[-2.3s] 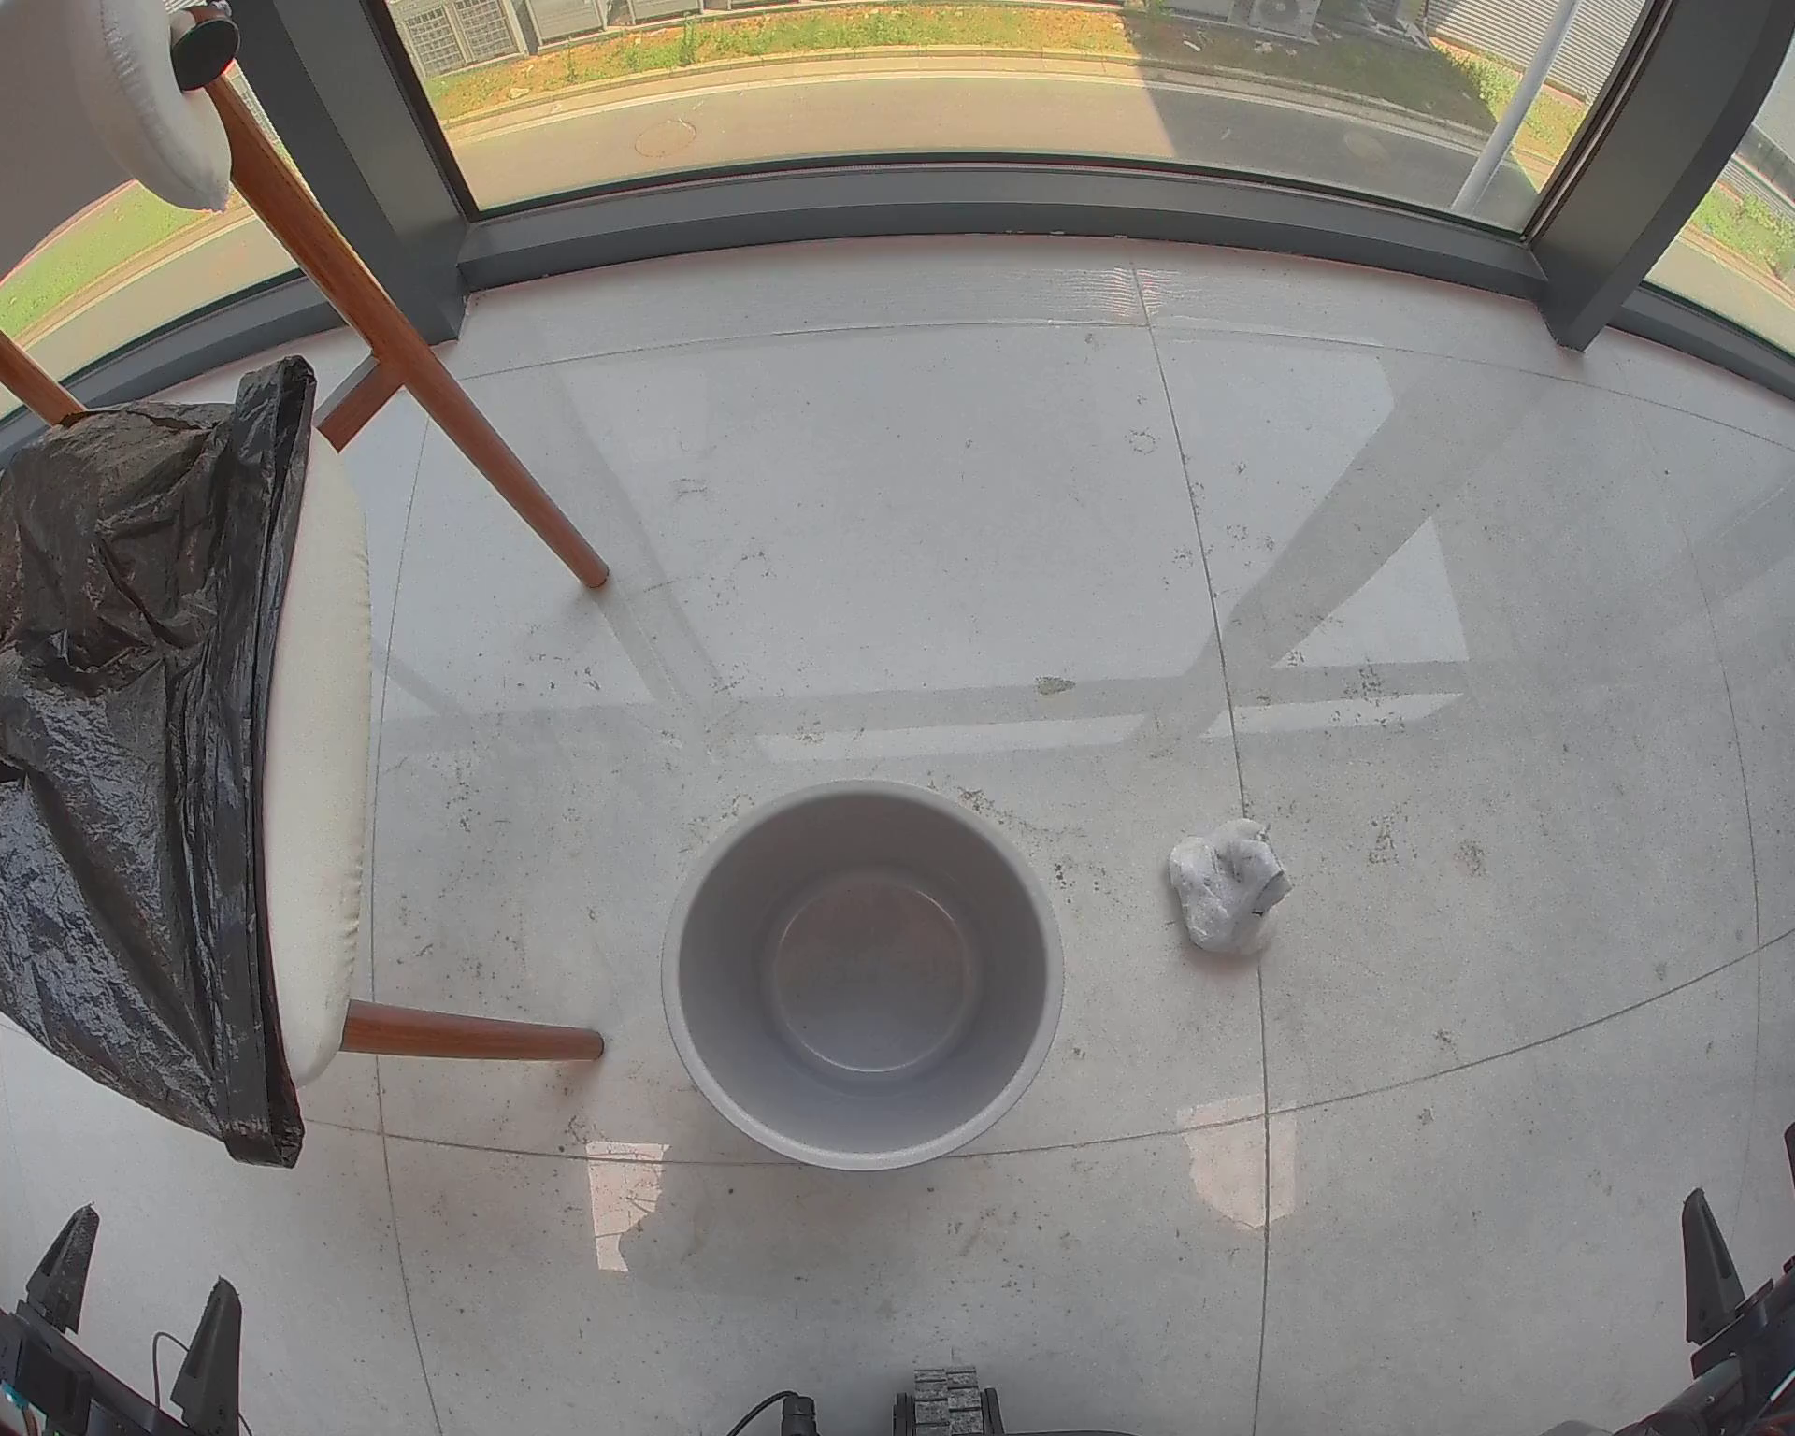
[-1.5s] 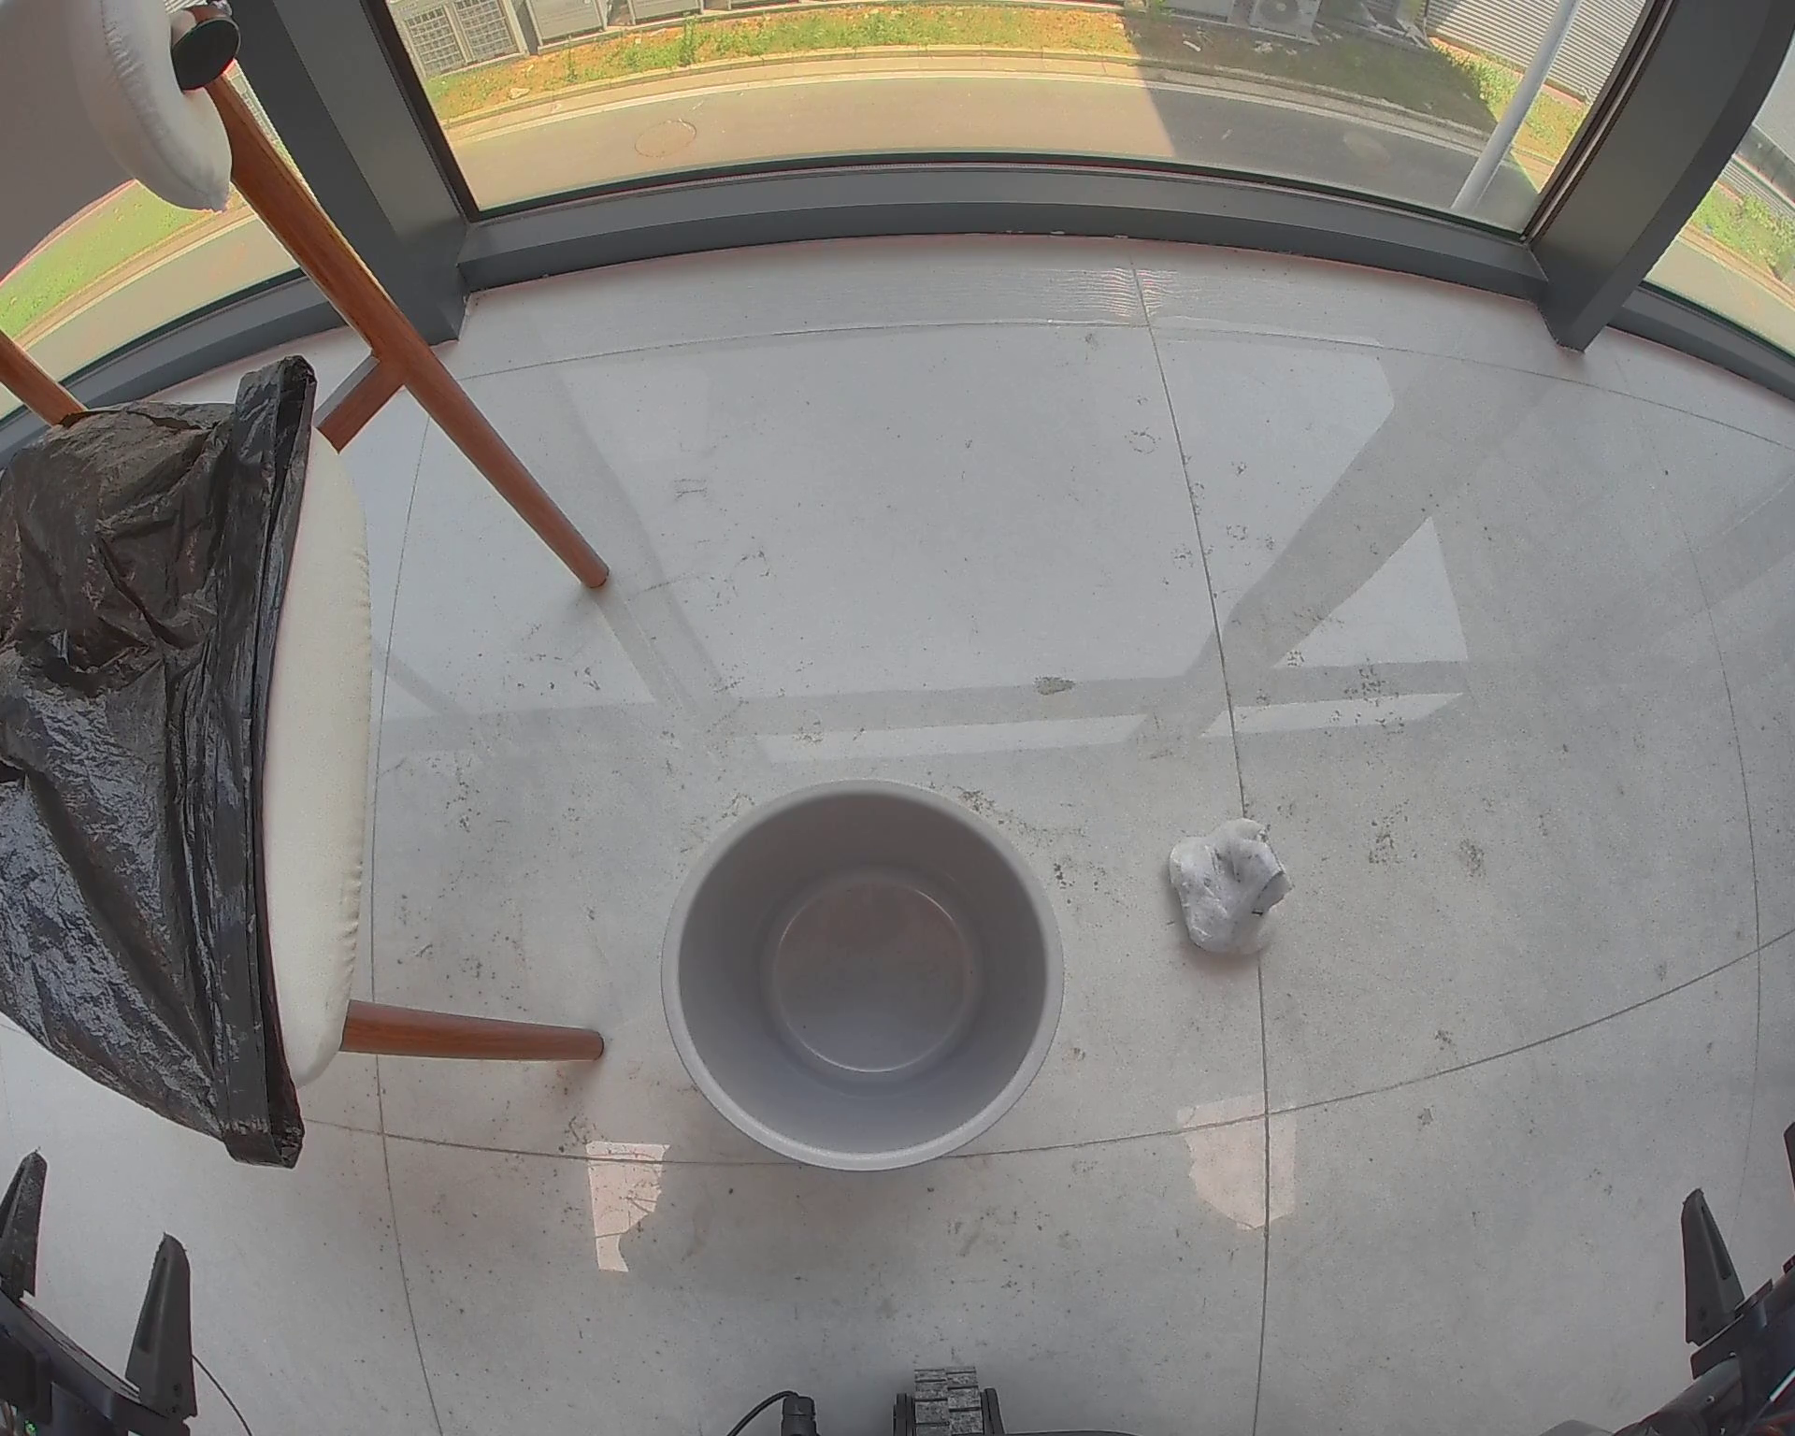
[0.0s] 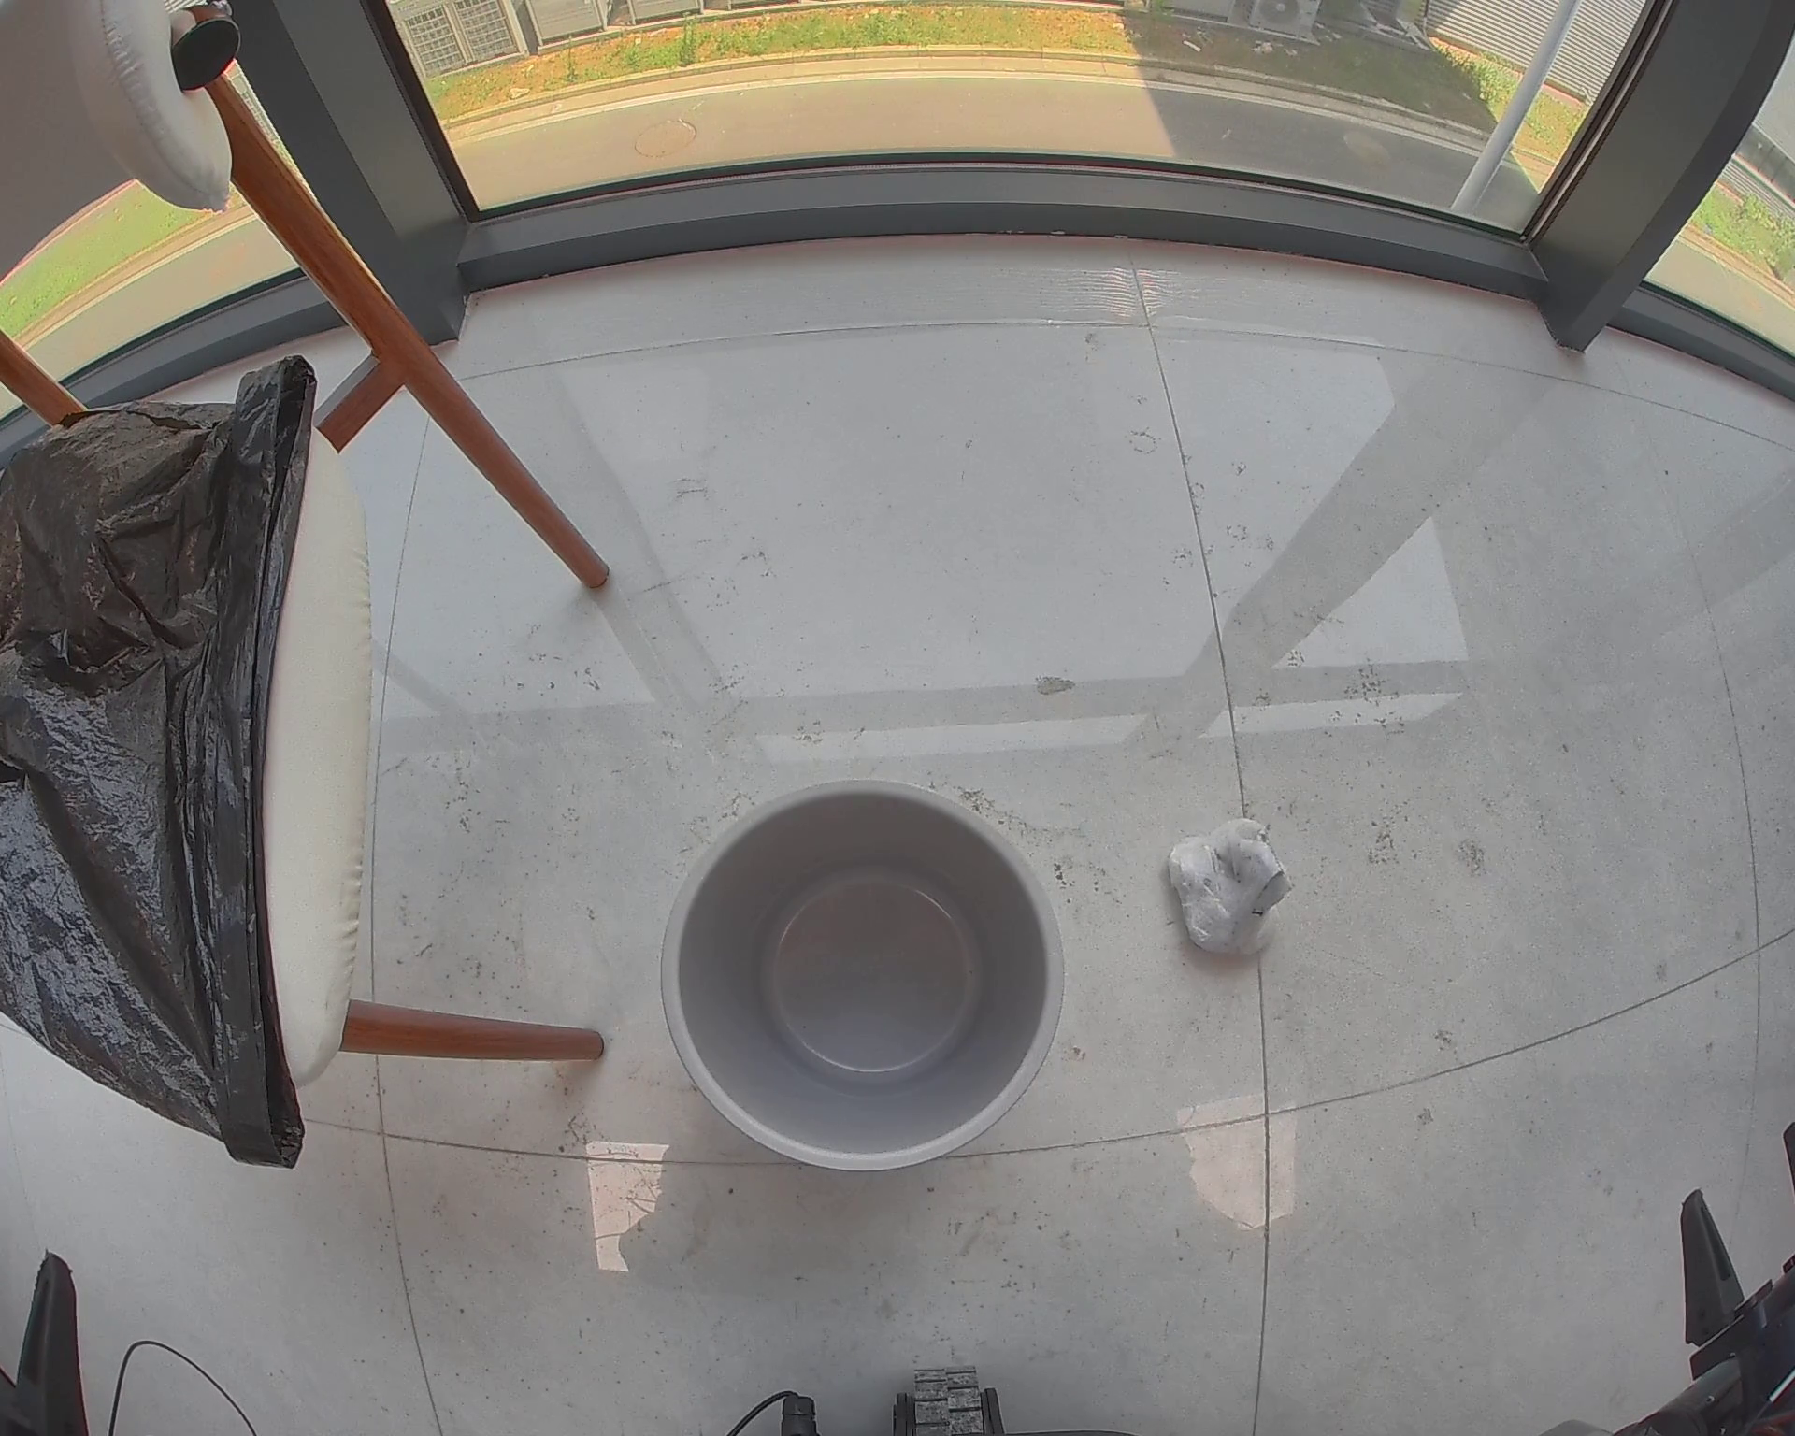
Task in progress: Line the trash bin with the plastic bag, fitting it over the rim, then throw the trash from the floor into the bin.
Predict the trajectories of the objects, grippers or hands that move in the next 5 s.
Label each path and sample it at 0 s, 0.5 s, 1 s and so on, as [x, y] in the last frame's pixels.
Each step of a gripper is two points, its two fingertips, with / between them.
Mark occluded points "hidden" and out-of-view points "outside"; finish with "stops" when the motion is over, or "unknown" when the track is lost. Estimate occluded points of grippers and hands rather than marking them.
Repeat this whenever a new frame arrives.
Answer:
robot's left gripper: outside/[50, 1246] outside/[39, 1263] outside/[30, 1217] [20, 897]/[60, 959] [91, 867]/[178, 861] [156, 743]/[260, 712] [163, 672]/[281, 632] [180, 699]/[301, 665] [163, 719]/[285, 686] [166, 733]/[289, 702] [229, 718]/[237, 716]

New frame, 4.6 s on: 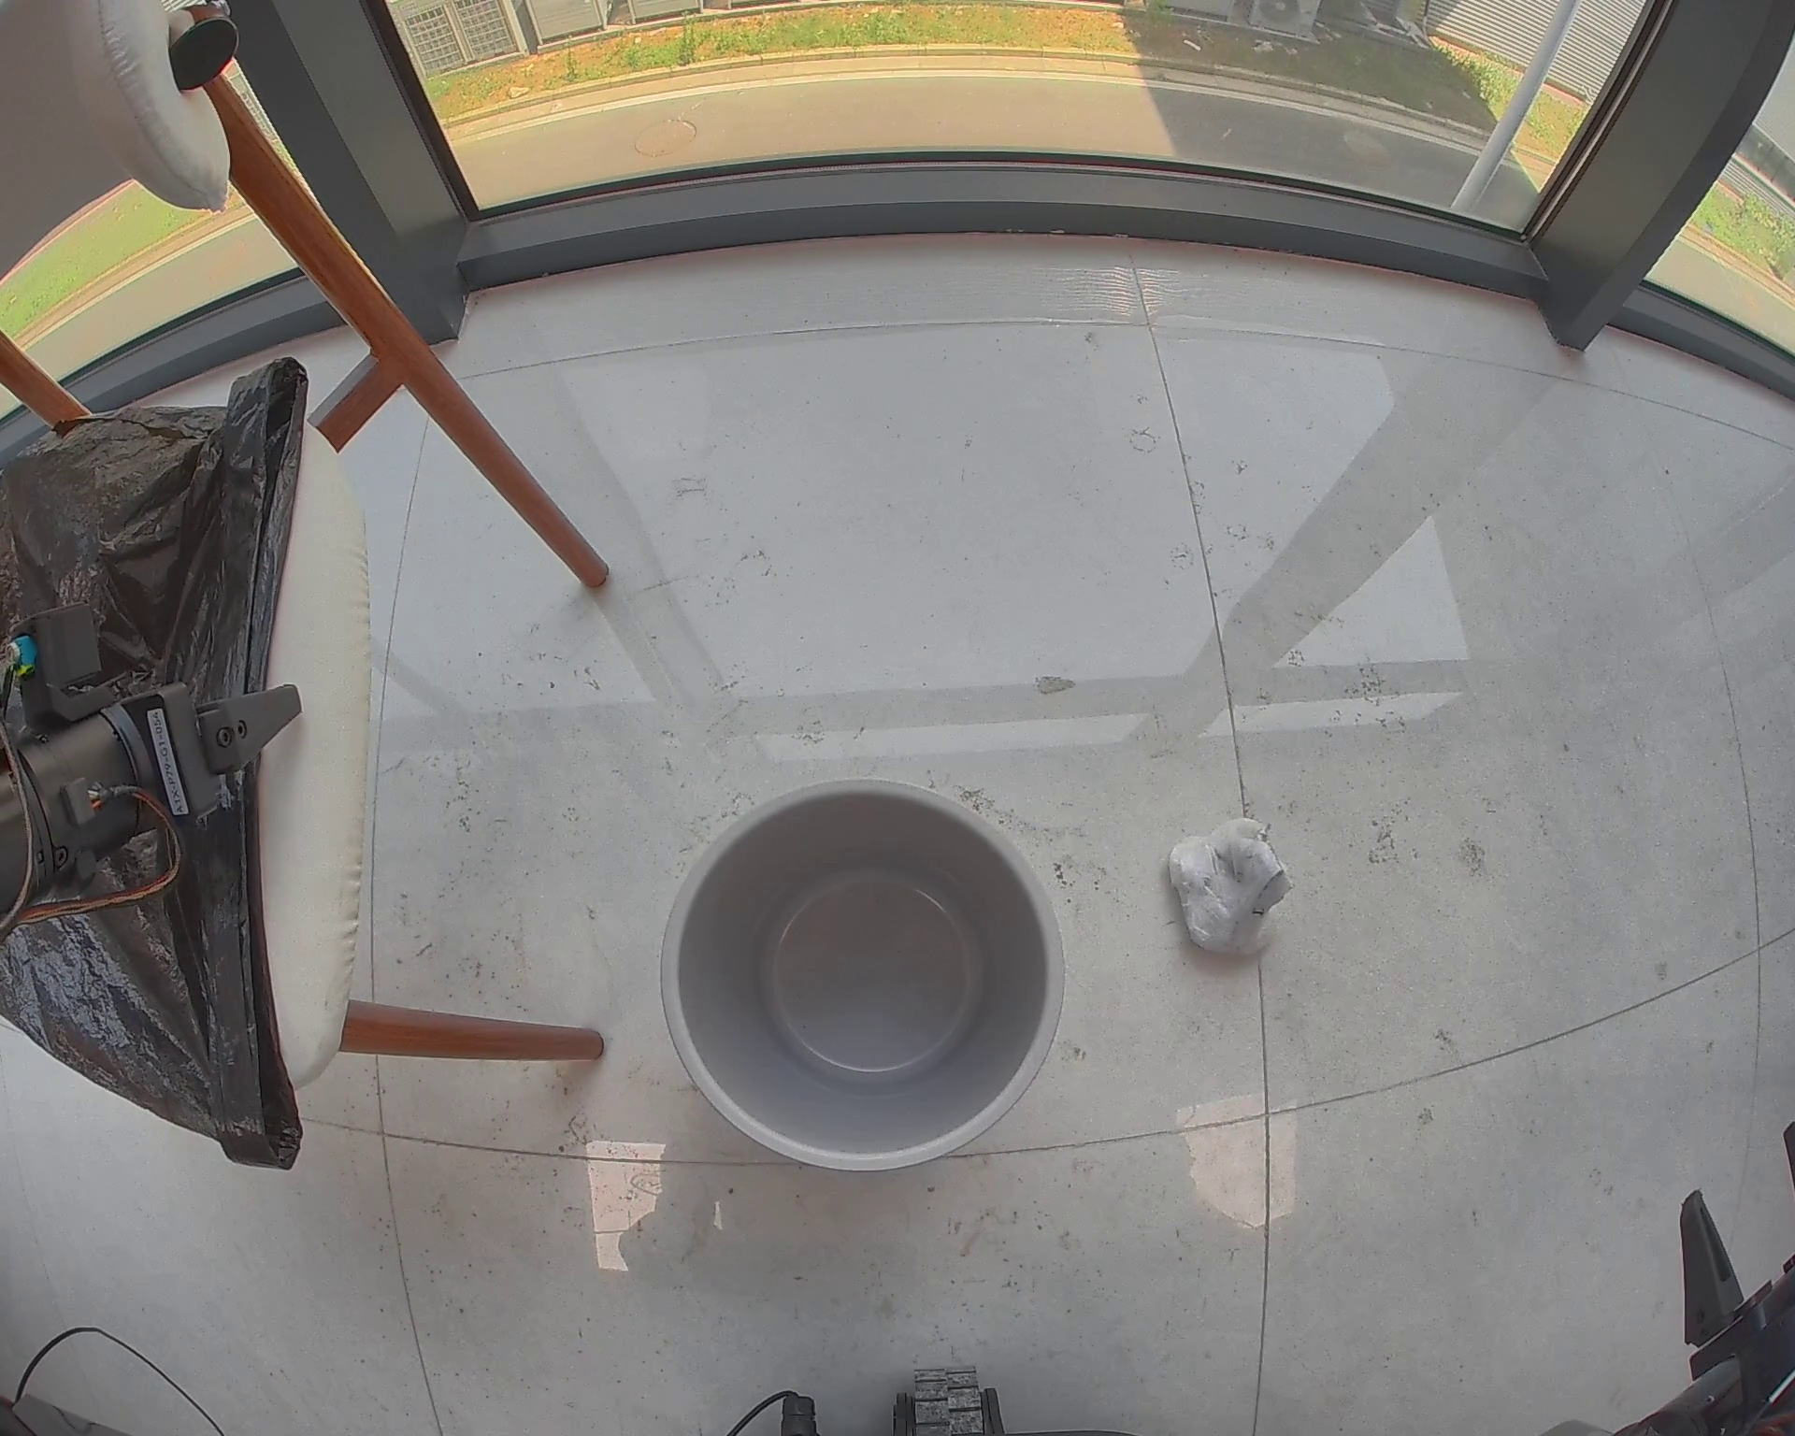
black plastic bag: [129, 749] [137, 743] [151, 743] [158, 747] [149, 724] [140, 701] [228, 596] [421, 583] [668, 708] [761, 829] [838, 933]
robot's left gripper: [168, 733]/[287, 702] [230, 724]/[239, 722] [234, 675]/[241, 672] [231, 658]/[235, 651] [237, 633]/[238, 624] [78, 622]/[65, 605] outside [9, 547]/outside [571, 758]/[545, 738] [831, 845]/[824, 834] [874, 911]/[871, 903]

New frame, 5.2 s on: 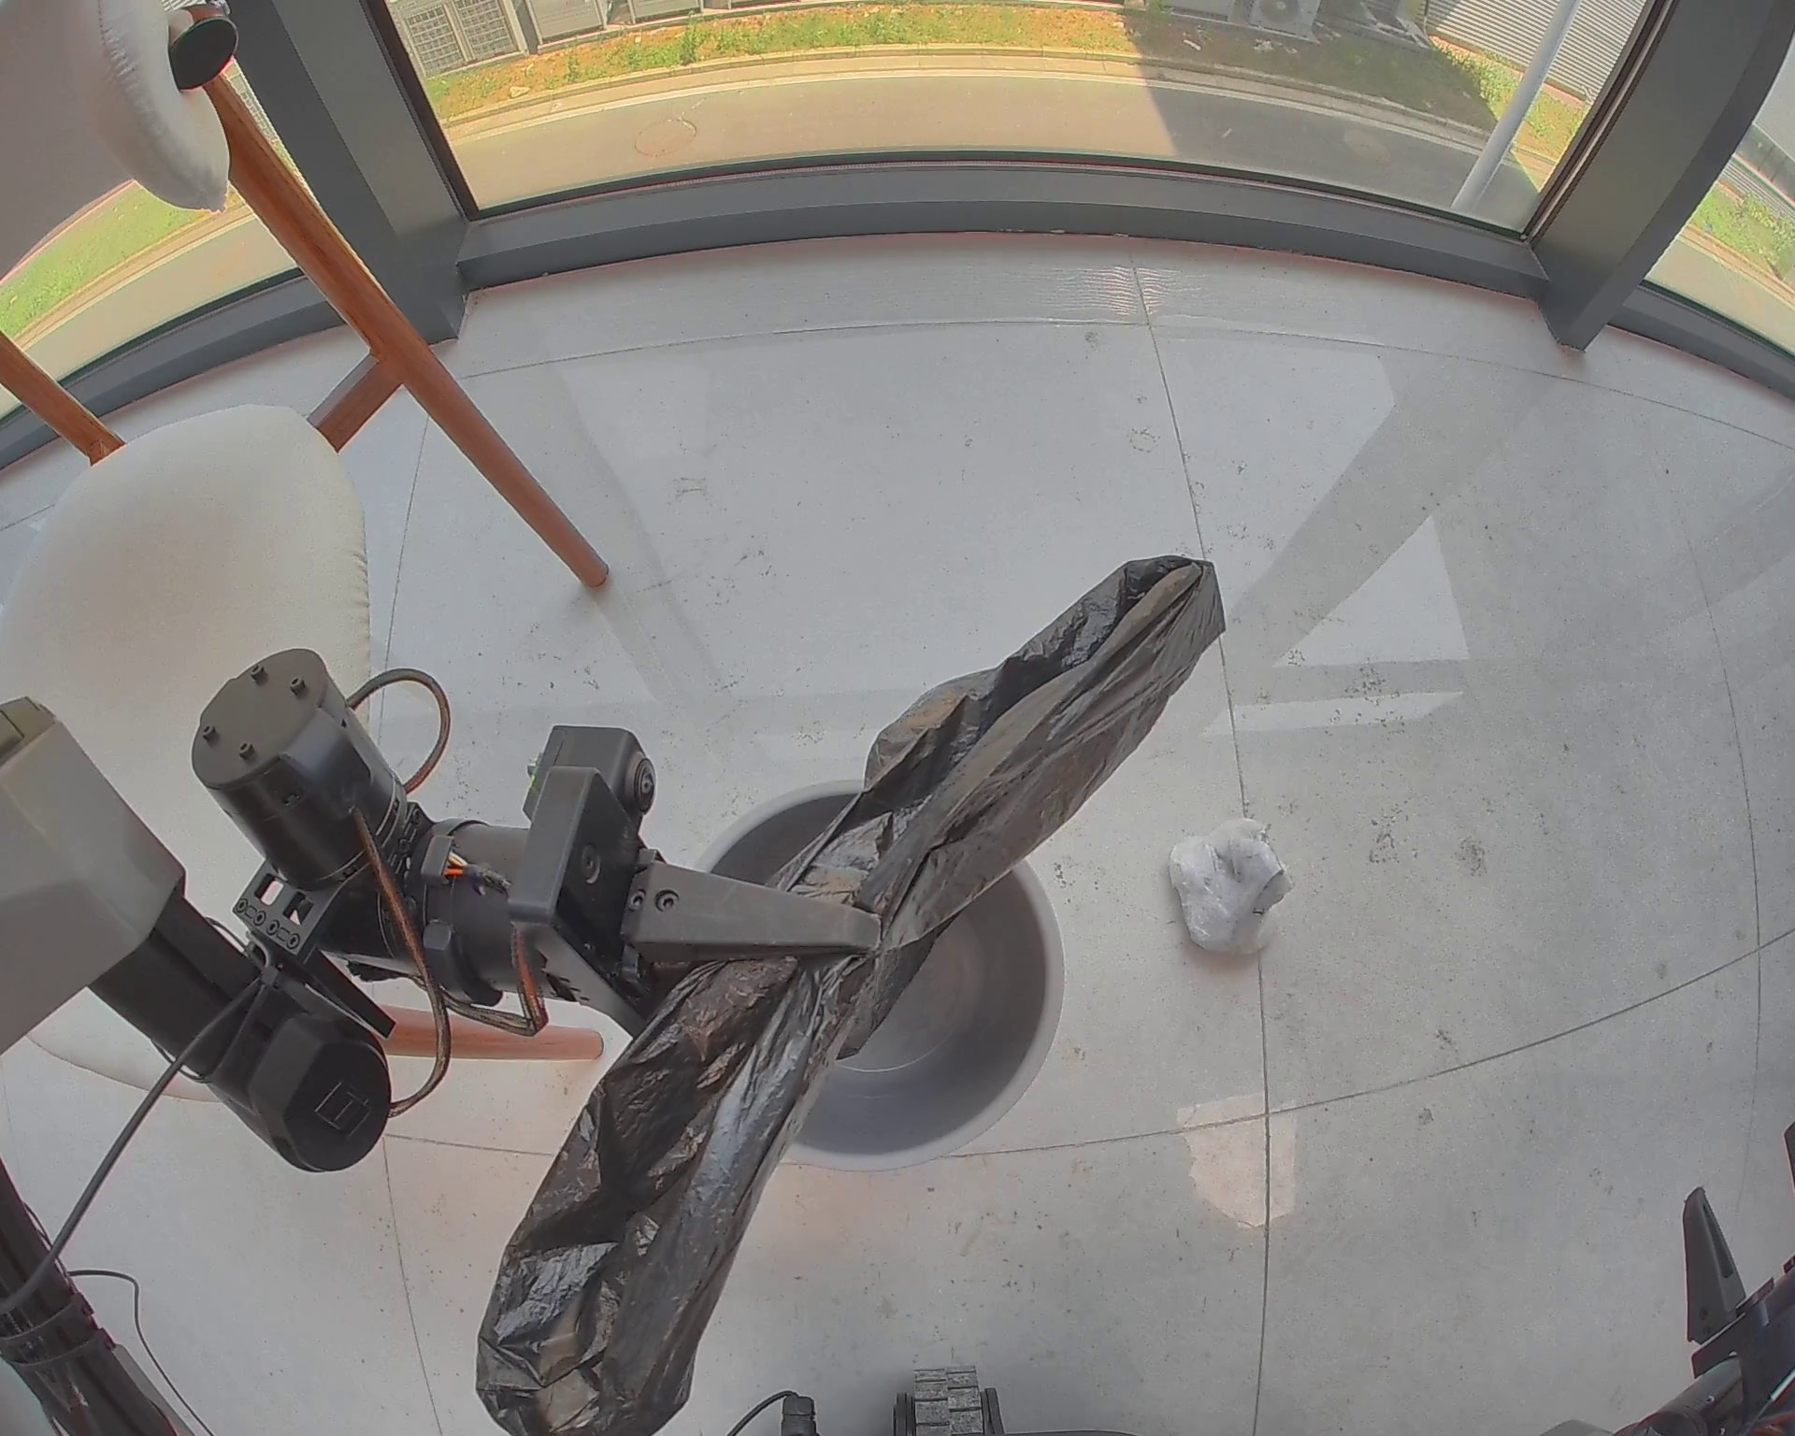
black plastic bag: [841, 948] [867, 945] [874, 932] [872, 920] [841, 881] [836, 926] [855, 912] [861, 948] [864, 954] [864, 959] [869, 978]
robot's left gripper: [875, 917]/[873, 910] [903, 896]/[902, 890] [906, 877]/[907, 873] [840, 873]/[843, 868] [799, 830]/[802, 826] [799, 895]/[803, 892] [823, 865]/[828, 861] [839, 919]/[846, 916] [837, 942]/[845, 940] [845, 958]/[853, 958] [854, 1007]/[863, 1008]
robot's right gripper: [1695, 1198]/[1788, 1138] [1695, 1198]/[1788, 1138] [1695, 1198]/[1788, 1138] [1696, 1197]/[1789, 1138] [1701, 1192]/[1793, 1139] [1703, 1189]/outside [1745, 1124]/outside [1602, 913]/[1631, 914] [1194, 781]/[1308, 876] [970, 776]/[1135, 858] [935, 775]/[1075, 836]

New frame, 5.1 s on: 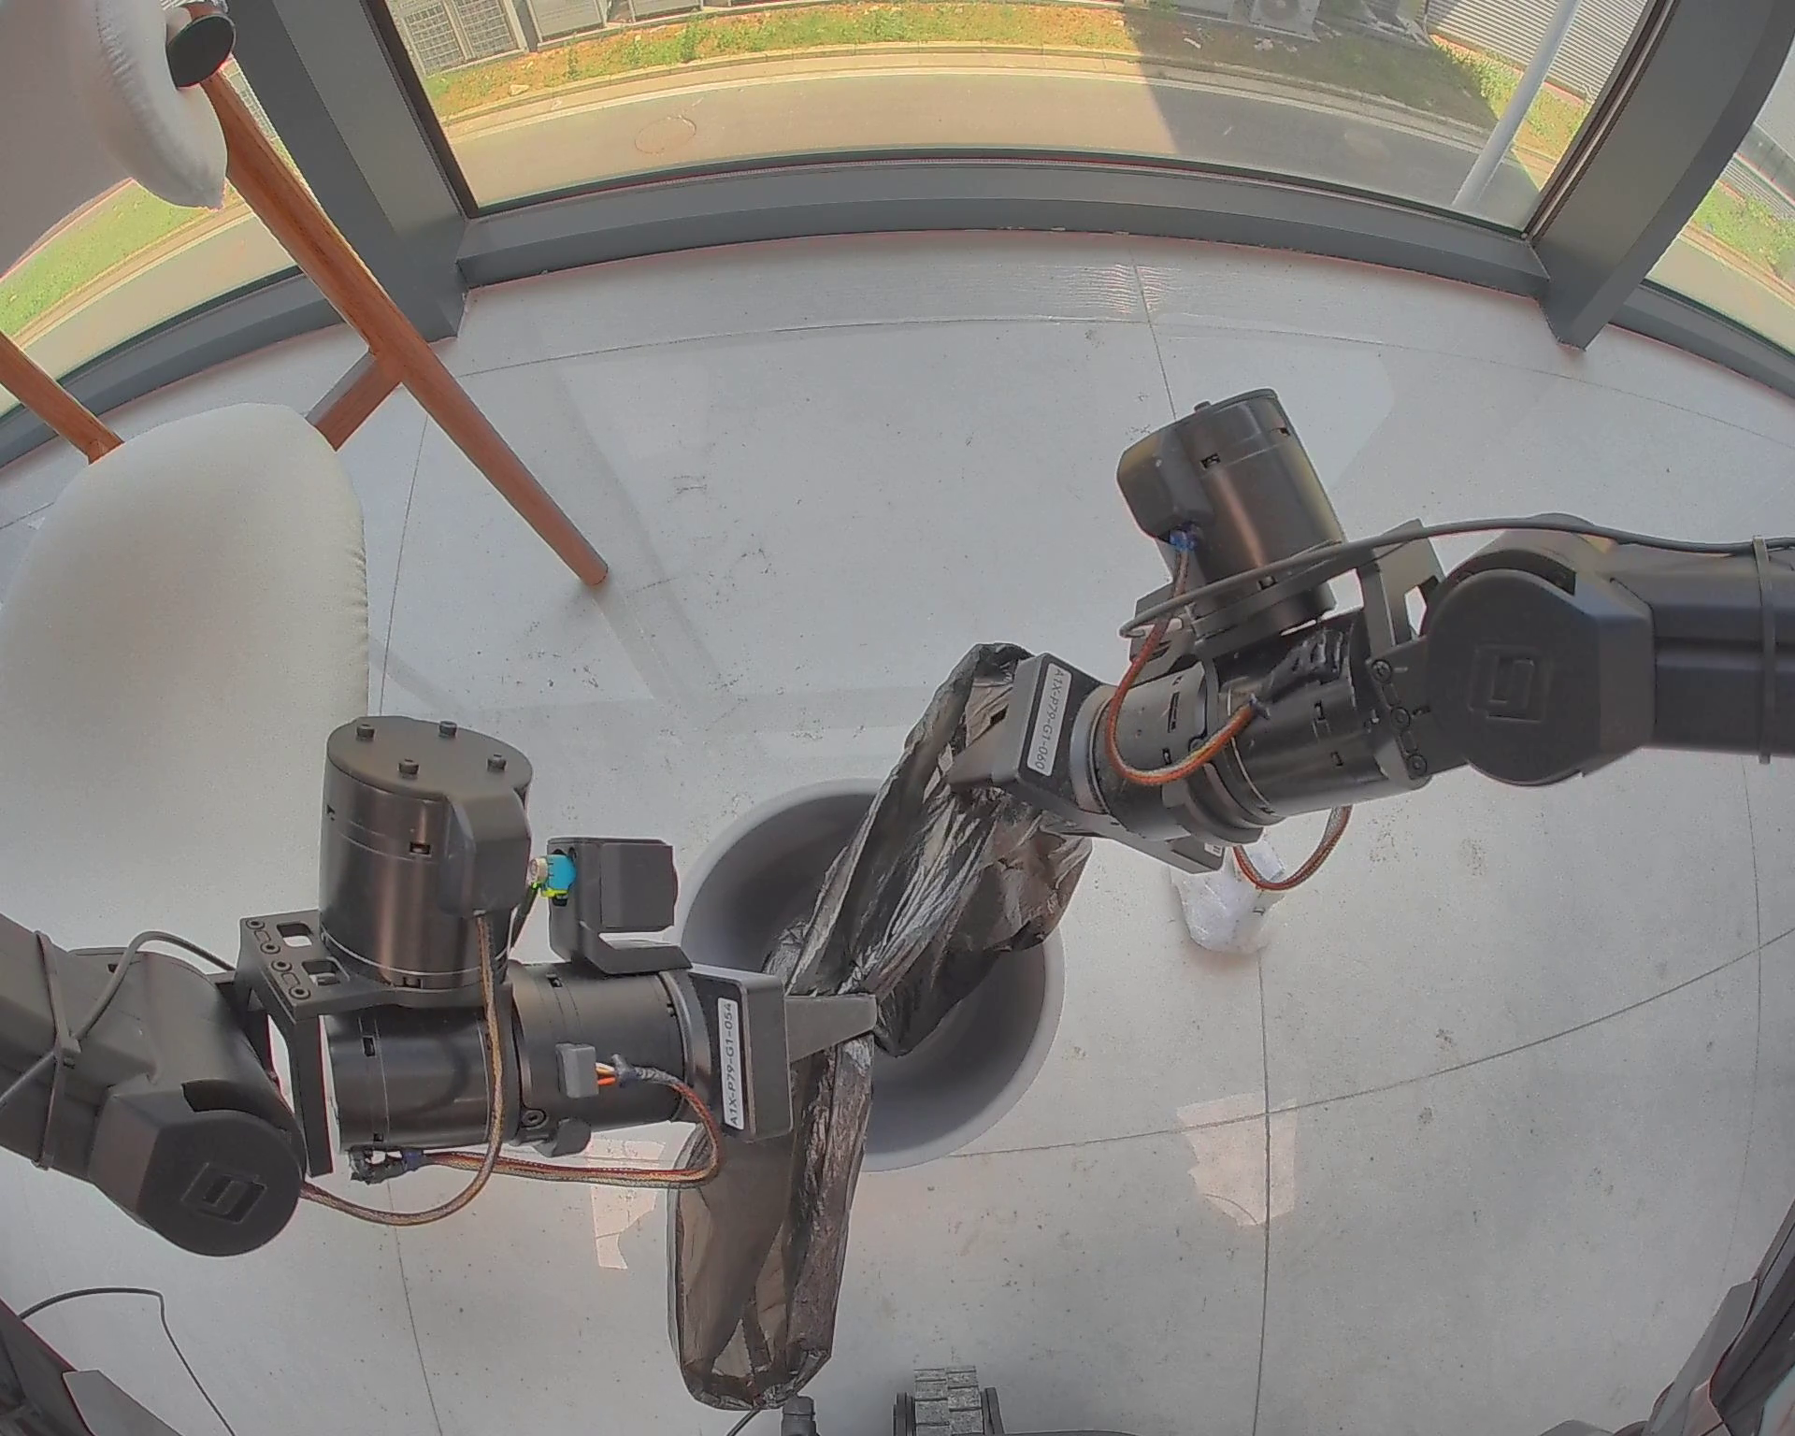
black plastic bag: [869, 982] [874, 982] [855, 960] [848, 951] [859, 957] [876, 949] [887, 953] [865, 963] [819, 965] [839, 992] [881, 1021]
robot's left gripper: [856, 1004]/[864, 1005] [864, 983]/[873, 984] [821, 956]/[873, 960] [668, 958]/[827, 960] [645, 1005]/[800, 1027] [691, 987]/[837, 1022] [771, 1043]/[777, 1045] [703, 1038]/[709, 1039] [600, 879]/[606, 879] [612, 831]/[619, 830] [636, 846]/[642, 845]
robot's right gripper: [960, 788]/[1044, 825] [975, 823]/[982, 826] [983, 779]/[989, 782] [875, 832]/[883, 835] [944, 860]/[951, 863] [963, 796]/[970, 799] [1004, 757]/[1012, 760] [1061, 909]/[1068, 910] [981, 924]/[988, 924] [1143, 1056]/[1148, 1055] [1190, 1076]/[1195, 1075]

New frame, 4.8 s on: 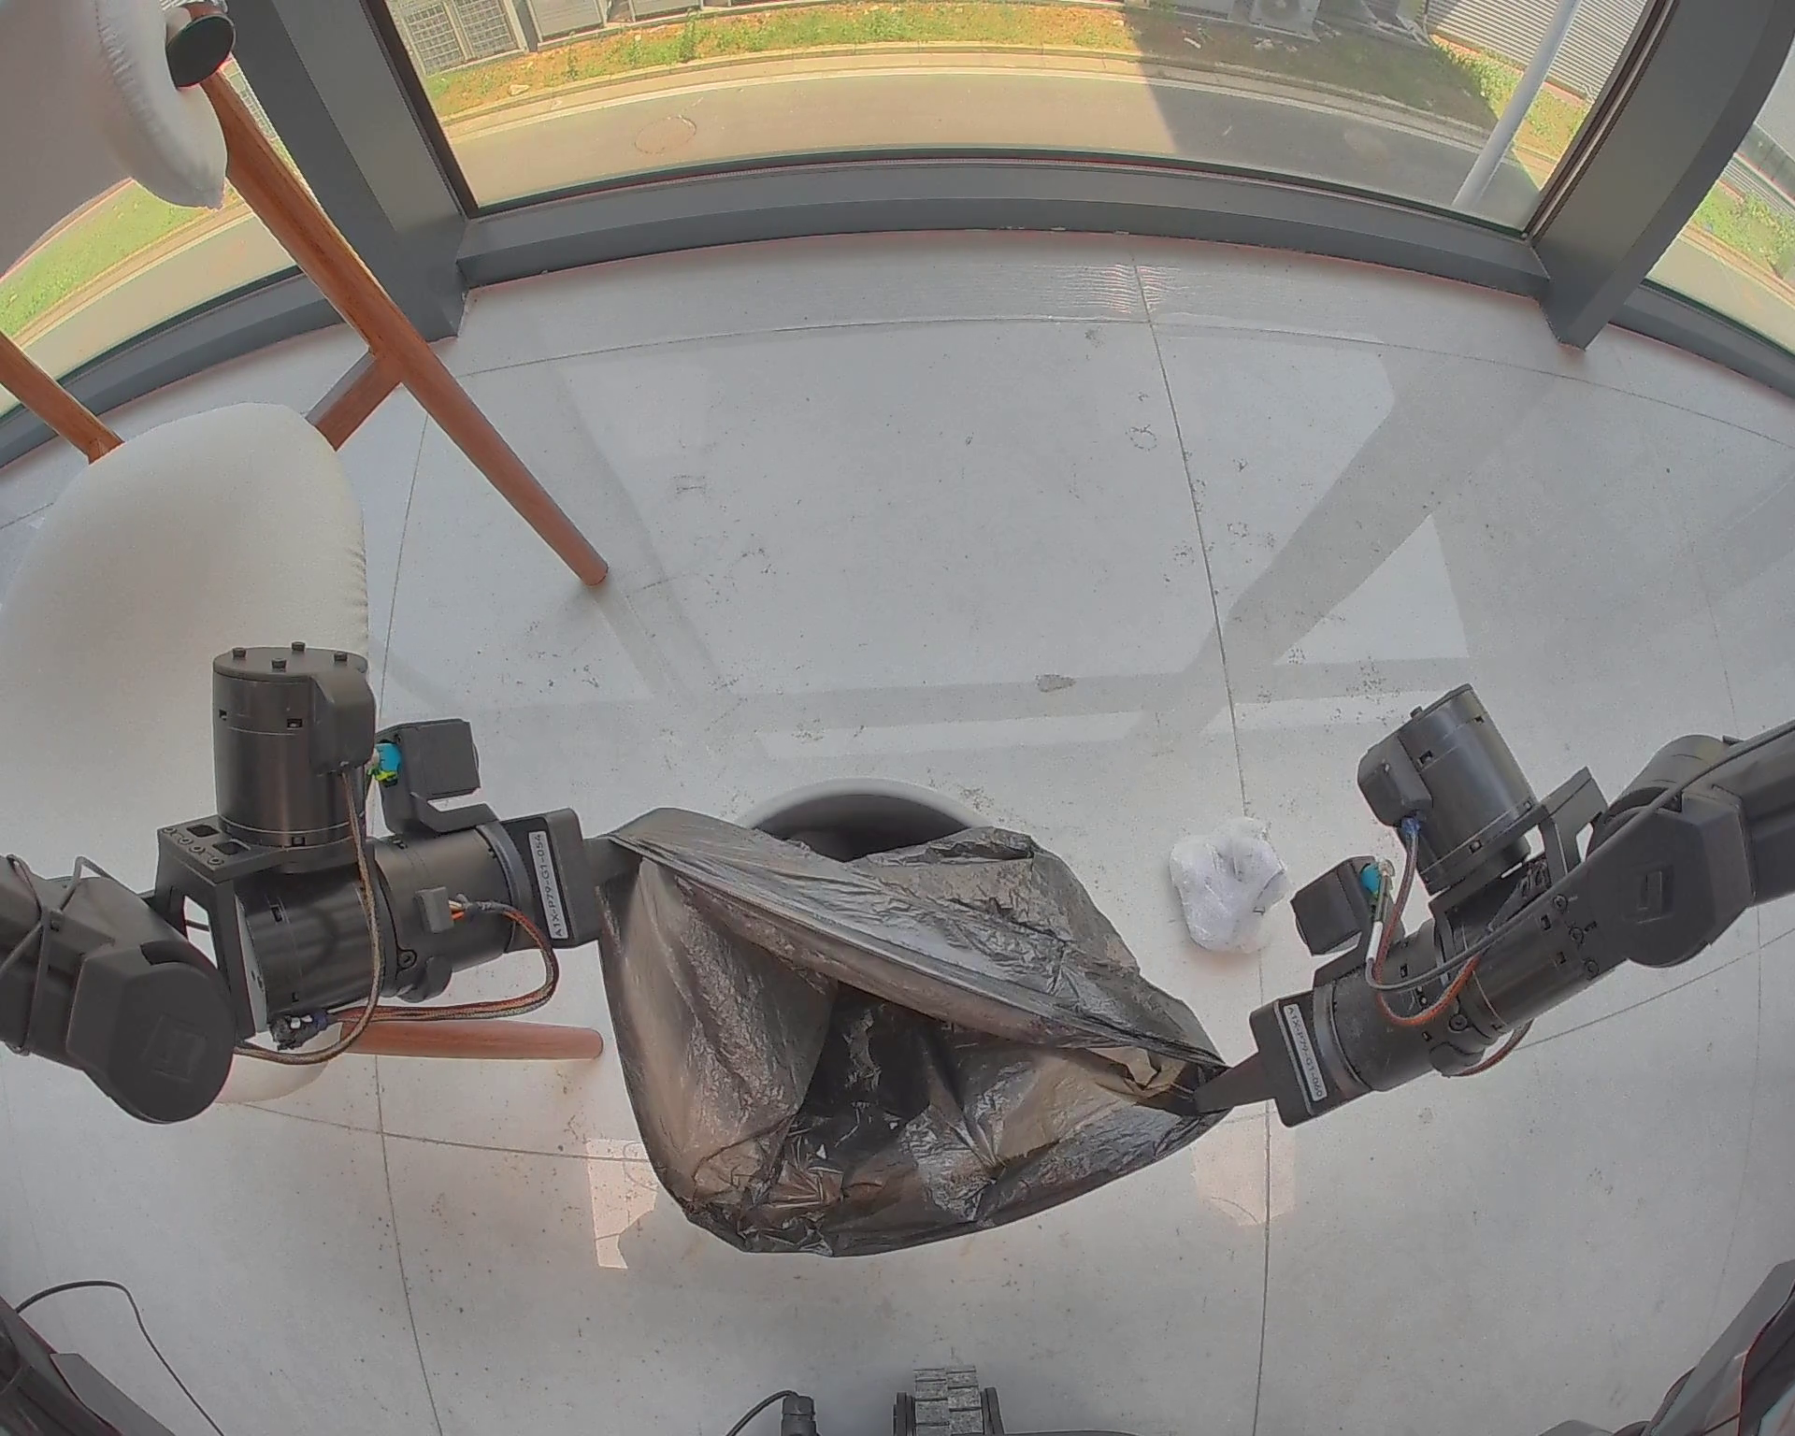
black plastic bag: [881, 1038] [881, 996] [896, 969] [890, 970] [879, 975] stops
robot's left gripper: [625, 845]/[631, 844] [666, 807]/[672, 807] [704, 805]/[710, 804] [688, 826]/[694, 826] [645, 830]/[651, 829] [605, 818]/[611, 817] [620, 844]/[626, 843] [623, 860]/[629, 859] [619, 882]/[624, 881] [612, 864]/[642, 862] [591, 819]/[719, 815]
robot's right gripper: [1206, 1107]/[1211, 1106] [1163, 1015]/[1168, 1014] [1143, 951]/[1161, 948] [1074, 915]/[1182, 898] [1094, 904]/[1200, 890] [1113, 900]/[1215, 889] [1098, 886]/[1198, 875] [1113, 877]/[1213, 869] [1161, 805]/[1252, 825] [1192, 721]/[1265, 781] [1280, 801]/[1373, 830]

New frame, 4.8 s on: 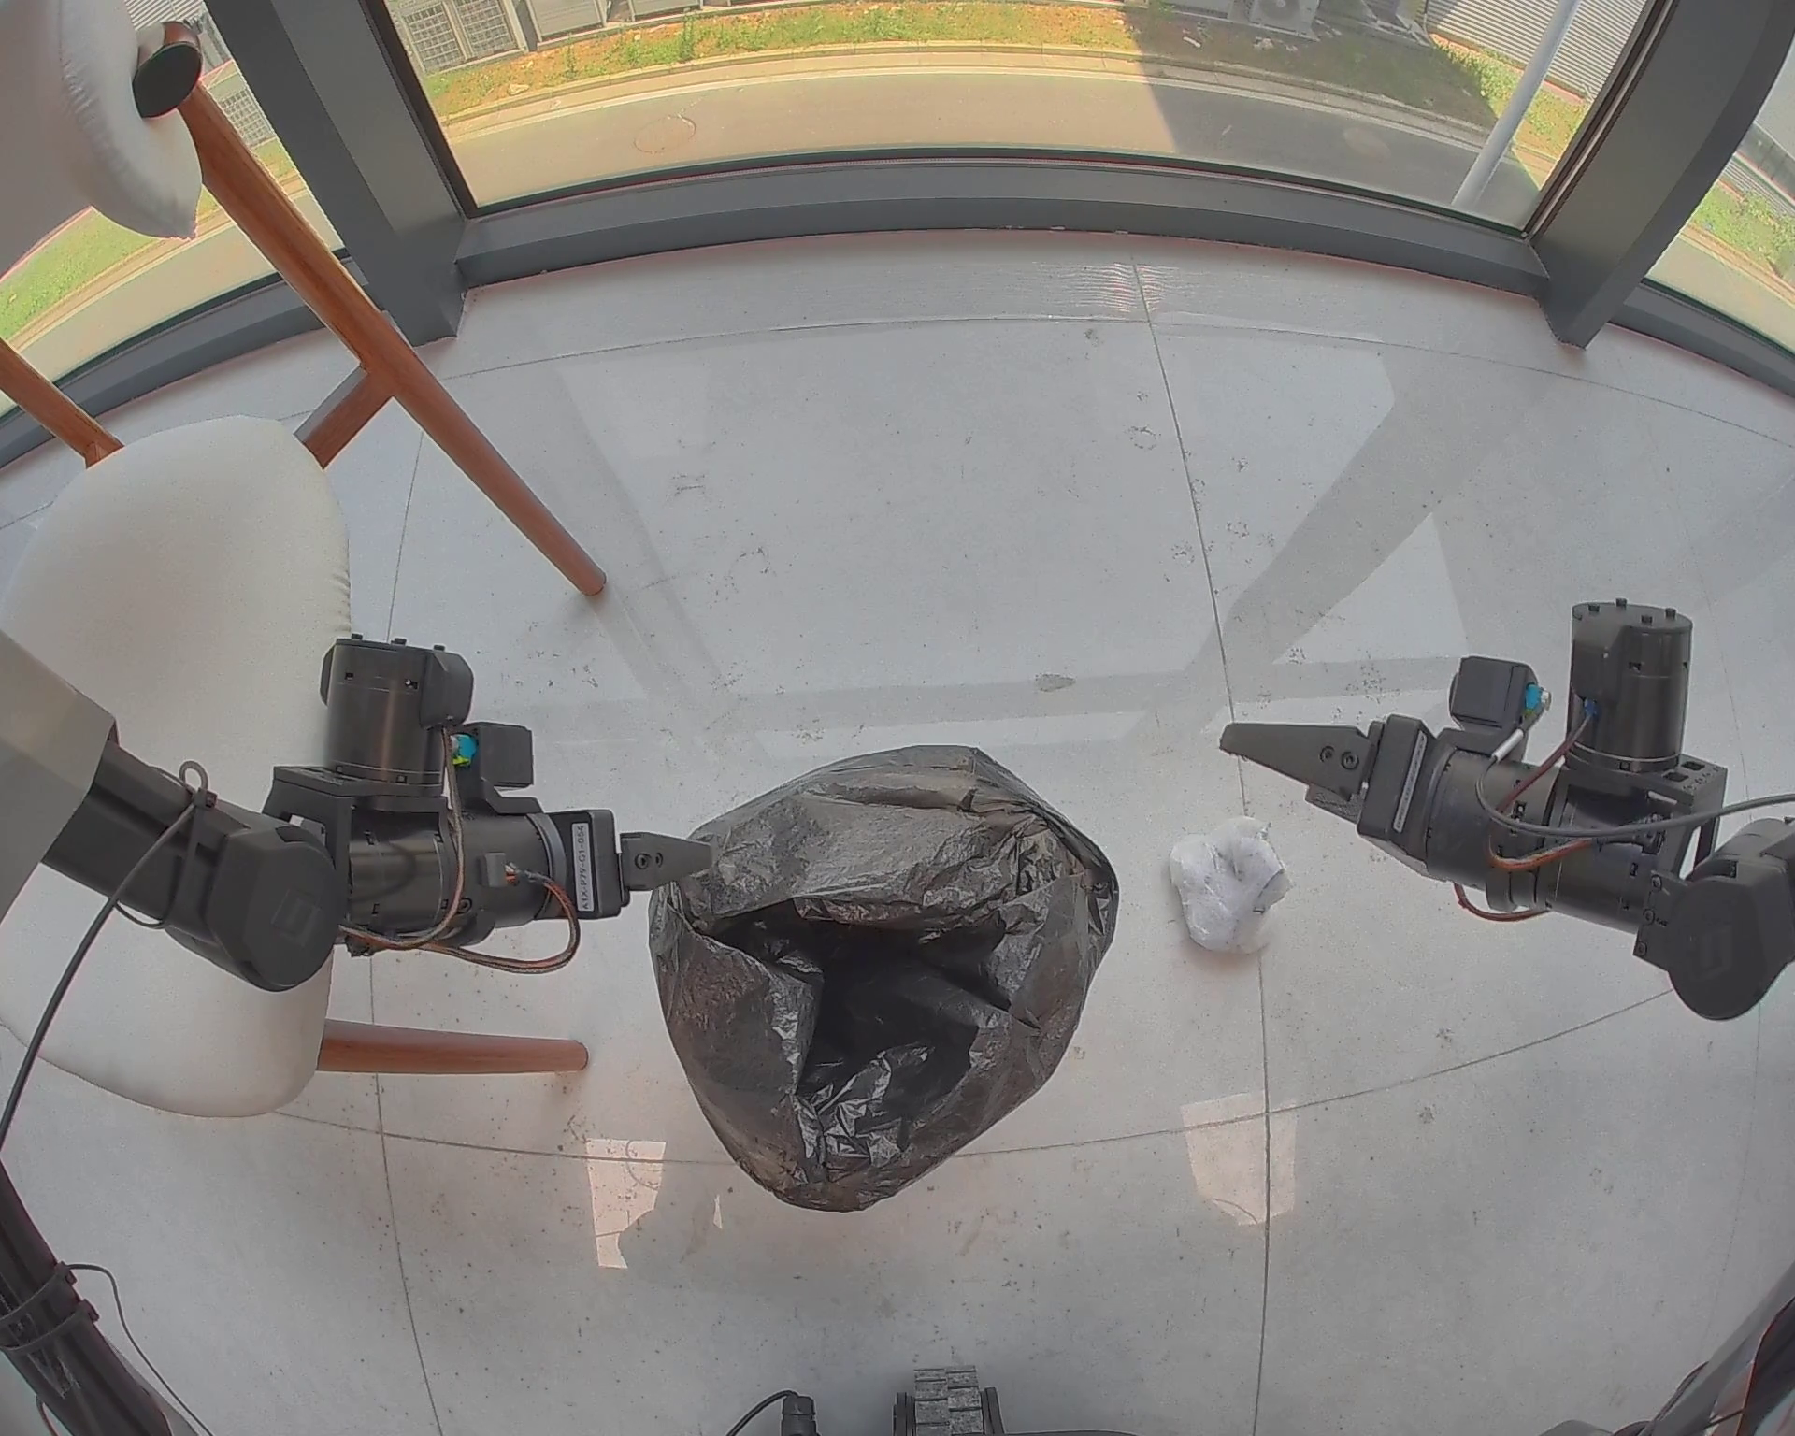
crumpled white paper: [1226, 886] [1226, 886] [1225, 886] [1224, 886] [1225, 857] [1171, 864] [1008, 893] [872, 883] [853, 973] stops
robot's left gripper: [565, 860]/[689, 852] [598, 803]/[735, 812] [509, 787]/[648, 817] [417, 717]/[548, 737] [361, 643]/[484, 639] [330, 612]/[447, 596] [300, 585]/[415, 558] [247, 574]/[357, 536] [176, 578]/[285, 524] [93, 704]/[188, 668] [87, 938]/[168, 994]
robot's right gripper: [1230, 749]/[1311, 801] [1308, 867]/[1405, 865] [1257, 882]/[1350, 868] [1214, 883]/[1293, 869] [1249, 853]/[1257, 852] [1183, 869]/[1192, 866] [1028, 884]/[1038, 877] [888, 884]/[927, 861] [977, 859]/[1108, 811] [1454, 736]/[1544, 748] [1653, 983]/[1734, 962]

